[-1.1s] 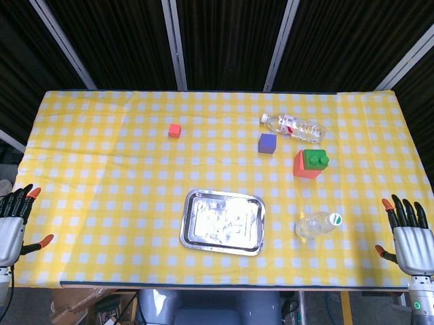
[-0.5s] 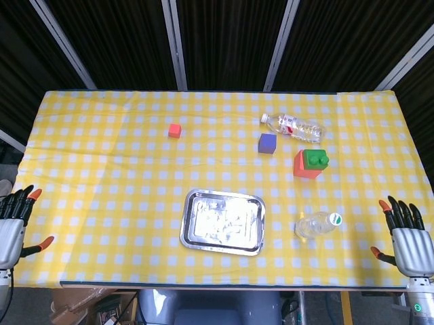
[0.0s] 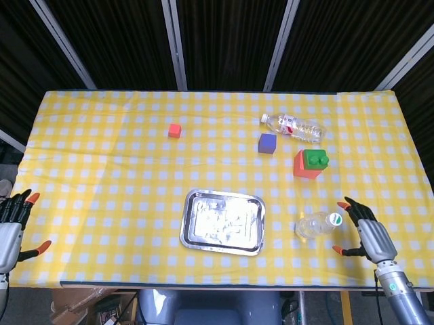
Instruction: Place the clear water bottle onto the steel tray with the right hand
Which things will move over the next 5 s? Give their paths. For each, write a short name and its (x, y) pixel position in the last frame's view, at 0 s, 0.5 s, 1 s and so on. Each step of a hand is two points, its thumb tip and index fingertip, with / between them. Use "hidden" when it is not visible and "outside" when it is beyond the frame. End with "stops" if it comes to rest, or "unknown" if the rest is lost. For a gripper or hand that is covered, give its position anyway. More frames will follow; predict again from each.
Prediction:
clear bottle with green-white cap: (316, 225) (316, 225) (317, 223) (315, 223) (300, 225) (284, 225) (285, 201) (282, 220) (278, 221) (275, 200) (280, 223)
right robot hand: (333, 247)/(338, 203) (310, 239)/(316, 202) (302, 235)/(307, 213) (297, 234)/(302, 213) (286, 238)/(290, 215) (271, 238)/(274, 214) (273, 216)/(275, 188) (269, 236)/(272, 209) (266, 237)/(268, 210) (265, 217)/(264, 188) (267, 241)/(270, 212)

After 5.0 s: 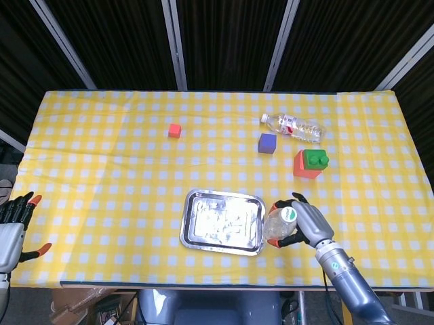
clear bottle with green-white cap: (280, 223) (325, 209) (338, 216) (250, 228) (294, 217) (293, 230) (249, 234) (238, 225) (234, 229) (231, 233) (234, 233)
right robot hand: (267, 241)/(270, 212) (307, 223)/(312, 200) (319, 230)/(323, 206) (237, 243)/(238, 217) (280, 231)/(283, 207) (279, 244)/(281, 221) (238, 249)/(239, 225) (227, 237)/(230, 215) (225, 242)/(226, 217) (227, 247)/(226, 213) (251, 246)/(251, 200)

